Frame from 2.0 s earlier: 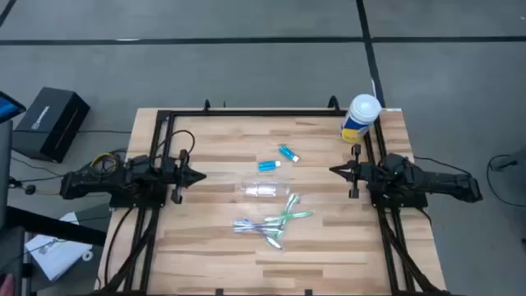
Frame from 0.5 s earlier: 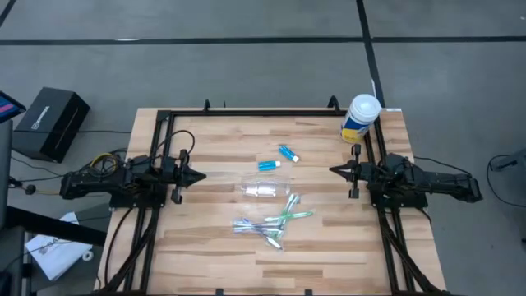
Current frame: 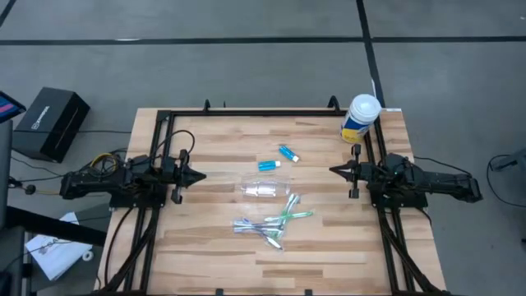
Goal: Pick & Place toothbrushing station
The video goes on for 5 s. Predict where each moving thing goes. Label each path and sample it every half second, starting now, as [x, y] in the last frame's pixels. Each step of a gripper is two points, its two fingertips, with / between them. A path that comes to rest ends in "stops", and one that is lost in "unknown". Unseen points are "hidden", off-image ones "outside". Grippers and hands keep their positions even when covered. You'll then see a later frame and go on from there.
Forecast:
robot's left gripper: [206, 177]/[206, 177] [202, 172]/[202, 172] [201, 172]/[201, 172] [198, 170]/[198, 170] [197, 161]/[197, 161] [210, 164]/[210, 164] [215, 142]/[215, 146] [264, 139]/[265, 144] [266, 150]/[267, 155] [269, 152]/[269, 156] [275, 150]/[276, 154]
robot's right gripper: [328, 169]/[328, 169] [328, 168]/[328, 168] [328, 170]/[328, 170] [330, 169]/[330, 169] [330, 165]/[330, 165] [341, 143]/[341, 143] [352, 136]/[352, 136] [343, 106]/[344, 104] [336, 94]/[338, 92] [329, 99]/[331, 96] [328, 99]/[330, 96]

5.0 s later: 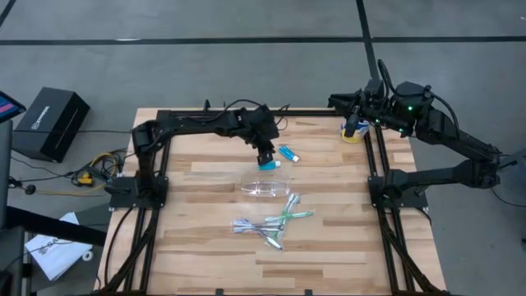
robot's left gripper: [275, 150]/[276, 154] [277, 161]/[277, 165] [275, 161]/[276, 165] [280, 162]/[280, 166] [283, 163]/[284, 166] [282, 167]/[283, 171] [277, 175]/[277, 179] [276, 175]/[276, 175] [273, 166]/[273, 166] [276, 158]/[276, 158] [268, 151]/[268, 157]

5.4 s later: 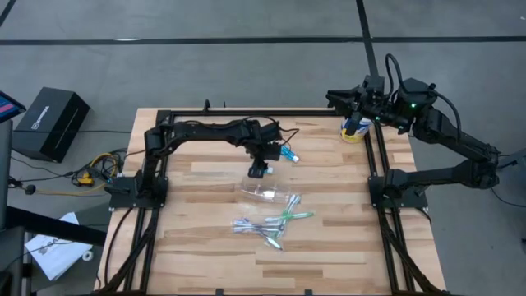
blue toothpaste tube: [262, 169] [262, 169] [262, 169] [262, 167] [262, 163] [262, 160] [271, 156] [297, 125] [297, 107] [303, 127] [288, 155]
robot's left gripper: [268, 160]/[266, 169] [270, 163]/[268, 171] [270, 167]/[268, 174] [269, 171]/[267, 178] [268, 170]/[267, 174] [273, 161]/[273, 164] [282, 157]/[281, 160] [308, 114]/[309, 118] [304, 92]/[304, 97] [311, 114]/[312, 118] [289, 143]/[290, 147]
robot's right gripper: [326, 95]/[327, 93] [313, 100]/[314, 97] [315, 93]/[316, 90] [316, 93]/[317, 90] [316, 93]/[317, 90] [316, 93]/[317, 90] [317, 89]/[318, 86] [321, 81]/[322, 78] [325, 79]/[326, 76] [329, 83]/[331, 80] [339, 83]/[340, 80]

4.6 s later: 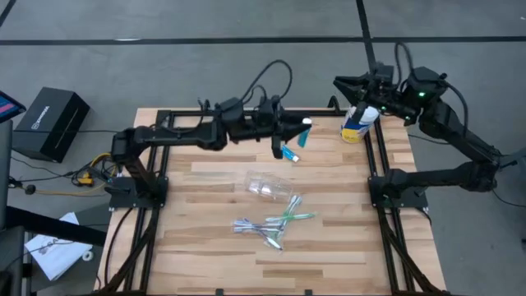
blue toothpaste tube: [304, 132] [284, 160] [269, 170] [263, 175] [265, 180] [263, 183] [262, 186] [265, 186] [268, 186] [266, 187] [264, 189]
robot's left gripper: [308, 120]/[309, 125] [286, 149]/[287, 153] [271, 158]/[272, 162] [267, 166]/[269, 170] [271, 173]/[272, 177] [271, 176]/[272, 180] [270, 179]/[271, 183] [271, 180]/[271, 184] [275, 174]/[276, 178] stops
robot's right gripper: [334, 81]/[336, 78] [338, 85]/[339, 82] [328, 91]/[330, 88] [313, 104]/[314, 101] [312, 108]/[313, 105] [312, 110]/[313, 106] [311, 112]/[312, 108] [301, 118]/[302, 114] [301, 121]/[302, 117] stops

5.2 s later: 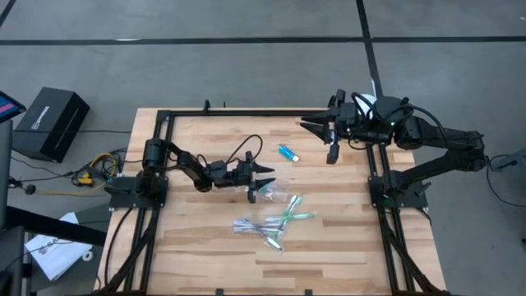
robot's left gripper: [275, 171]/[276, 179] [275, 172]/[276, 178] [264, 170]/[264, 175] [242, 179]/[242, 180] [247, 187]/[247, 187] [251, 189]/[251, 189] [252, 190]/[252, 190] [253, 185]/[253, 185] [259, 189]/[259, 189] [255, 188]/[255, 188] [255, 187]/[255, 187]
robot's right gripper: [300, 124]/[301, 120] [300, 124]/[301, 120] [308, 117]/[309, 113] [315, 102]/[316, 99] [319, 103]/[320, 99] [321, 98]/[321, 95] [320, 98]/[321, 95] stops

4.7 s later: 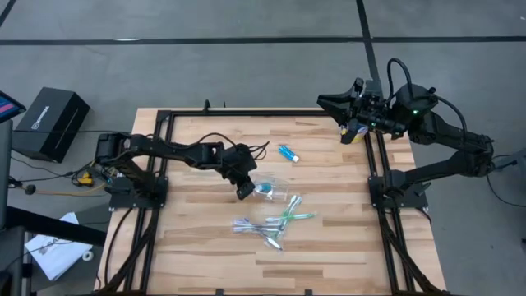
robot's left gripper: [255, 188]/[255, 188] [255, 187]/[255, 187] [258, 190]/[258, 190] [260, 182]/[260, 182] [274, 173]/[274, 173] [275, 164]/[275, 164] [269, 167]/[269, 167] [269, 170]/[269, 170] [264, 174]/[264, 174] [259, 186]/[259, 186] [258, 189]/[258, 189]
robot's right gripper: [317, 101]/[318, 98] [317, 101]/[318, 98] [317, 101]/[318, 98] [318, 101]/[318, 98] [325, 97]/[325, 94] [322, 138]/[323, 136] [315, 161]/[317, 159] [303, 174]/[305, 172] [290, 181]/[292, 180] [286, 176]/[288, 175] [283, 177]/[285, 175]

